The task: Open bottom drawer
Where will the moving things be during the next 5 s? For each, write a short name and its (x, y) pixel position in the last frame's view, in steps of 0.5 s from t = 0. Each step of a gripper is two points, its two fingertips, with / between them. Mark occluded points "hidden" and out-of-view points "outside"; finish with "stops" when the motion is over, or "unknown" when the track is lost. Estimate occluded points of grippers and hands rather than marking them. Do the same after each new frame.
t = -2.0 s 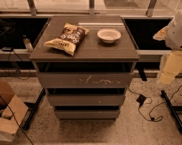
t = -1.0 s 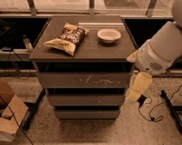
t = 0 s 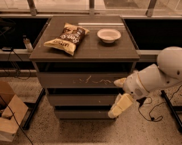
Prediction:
white gripper with yellow fingers: (114, 82)/(110, 116) (111, 90)/(105, 122) (109, 99)/(103, 127) (109, 101)/(103, 127) (109, 103)/(104, 128) (110, 105)/(104, 128) (111, 106)/(101, 129) (110, 106)/(100, 128) (110, 107)/(100, 127) (111, 108)/(101, 126) (111, 108)/(102, 125)

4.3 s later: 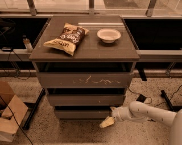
gray cabinet drawer: (87, 113) (87, 113) (87, 113) (87, 113) (87, 113) (87, 113) (87, 113) (87, 113) (87, 115) (87, 118) (87, 120)
white gripper with yellow fingers: (110, 108)/(101, 126) (111, 108)/(101, 125) (111, 108)/(102, 124) (112, 108)/(102, 122) (111, 108)/(101, 121) (110, 107)/(100, 119) (110, 107)/(100, 118) (109, 108)/(101, 116) (108, 112)/(106, 116) (109, 116)/(105, 122) (109, 117)/(103, 125)

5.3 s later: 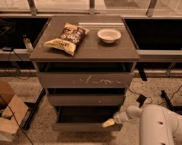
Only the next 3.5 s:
gray cabinet drawer: (87, 120) (87, 120) (87, 120) (87, 120) (87, 122) (87, 122) (87, 123) (86, 125)
white gripper with yellow fingers: (109, 118)/(103, 126) (109, 118)/(102, 127) (108, 120)/(103, 127) (108, 122)/(104, 128) (107, 126)/(105, 133) (108, 126)/(103, 135) (108, 126)/(102, 137) (108, 129)/(103, 138)

